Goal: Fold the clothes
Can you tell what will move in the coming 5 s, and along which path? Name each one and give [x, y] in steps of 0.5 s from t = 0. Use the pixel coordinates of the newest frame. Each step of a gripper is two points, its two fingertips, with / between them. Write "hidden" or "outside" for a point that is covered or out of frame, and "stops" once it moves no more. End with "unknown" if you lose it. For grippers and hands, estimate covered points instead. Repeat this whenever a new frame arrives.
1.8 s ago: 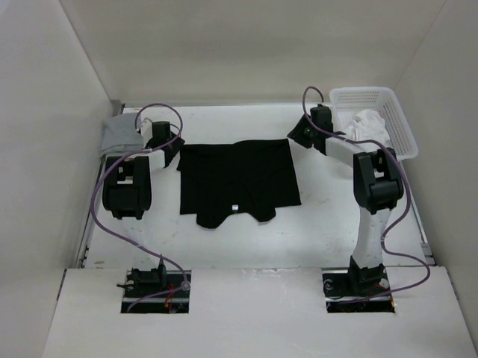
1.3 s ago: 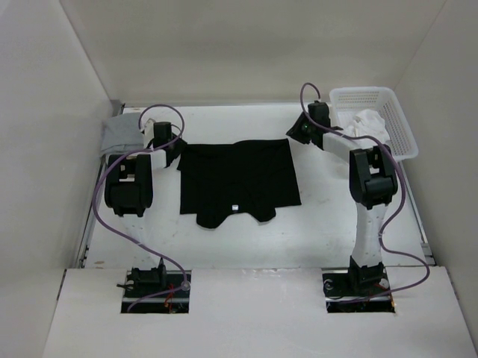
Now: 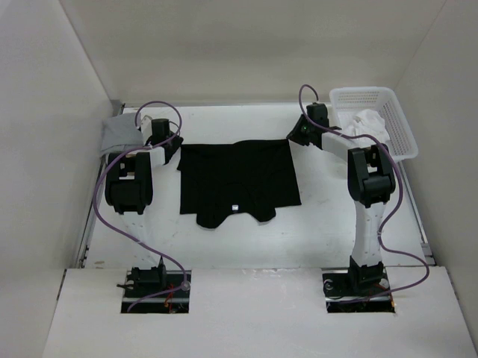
black tank top: [238, 181] [238, 181] [238, 181] [238, 181] [238, 181] [238, 181] [238, 184] [238, 190] [238, 196] [240, 201] [241, 202]
robot's left gripper: [177, 143]/[180, 139] [178, 143]/[180, 140] [180, 143]/[181, 141] [176, 145]/[177, 144] [176, 150]/[180, 145] [179, 147]/[180, 145] [174, 140]/[175, 139] [170, 161]/[171, 159] [160, 177]/[161, 176] [166, 203]/[168, 200] [181, 193]/[186, 189]
robot's right gripper: [288, 137]/[290, 138] [287, 138]/[289, 139] [286, 140]/[286, 140] [286, 138]/[286, 138] [285, 136]/[285, 136] [284, 137]/[284, 137] [287, 143]/[287, 143] [293, 160]/[293, 160] [303, 177]/[303, 177] [308, 202]/[308, 202] [289, 193]/[289, 193]

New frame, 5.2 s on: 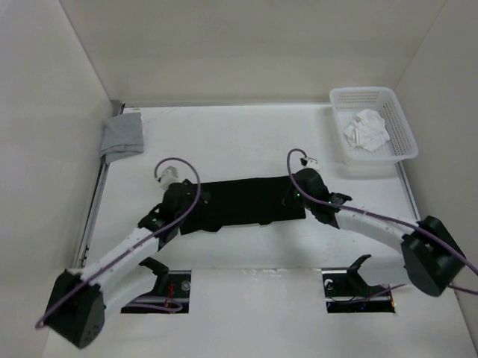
black tank top: [241, 202] [242, 204] [236, 204] [235, 204] [245, 208] [233, 207] [223, 202] stops
robot's left gripper: [202, 197]/[207, 193] [207, 211]/[212, 207] [205, 190]/[211, 187] [209, 180]/[215, 177] [210, 177]/[216, 174] [185, 163]/[190, 160] [178, 166]/[182, 162] [218, 188]/[221, 187] [216, 197]/[219, 197] [184, 207]/[187, 206] [201, 194]/[204, 193]
robot's right gripper: [279, 195]/[279, 195] [283, 209]/[284, 209] [284, 196]/[292, 201] [272, 201]/[272, 201] [288, 202]/[288, 202] [232, 186]/[232, 186] [200, 185]/[210, 188] [237, 191]/[237, 191] [238, 198]/[238, 198] [241, 196]/[241, 196] [217, 187]/[217, 187]

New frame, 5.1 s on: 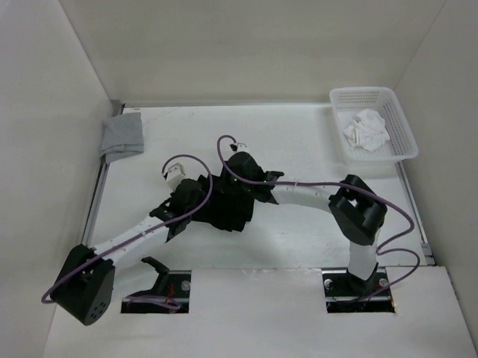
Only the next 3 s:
black tank top: [222, 202] [225, 199] [225, 199] [233, 197] [243, 181] [203, 138] [155, 108]
robot's left gripper: [200, 195]/[203, 194] [187, 201]/[189, 199] [180, 199]/[191, 191] [195, 202]/[209, 194] [229, 180]/[231, 179] [196, 105]/[199, 103] [121, 142]/[123, 131]
robot's right gripper: [216, 185]/[216, 185] [227, 181]/[227, 181] [231, 174]/[240, 175] [251, 195]/[262, 195] [252, 187]/[263, 188] [276, 174]/[287, 177] [267, 190]/[278, 192]

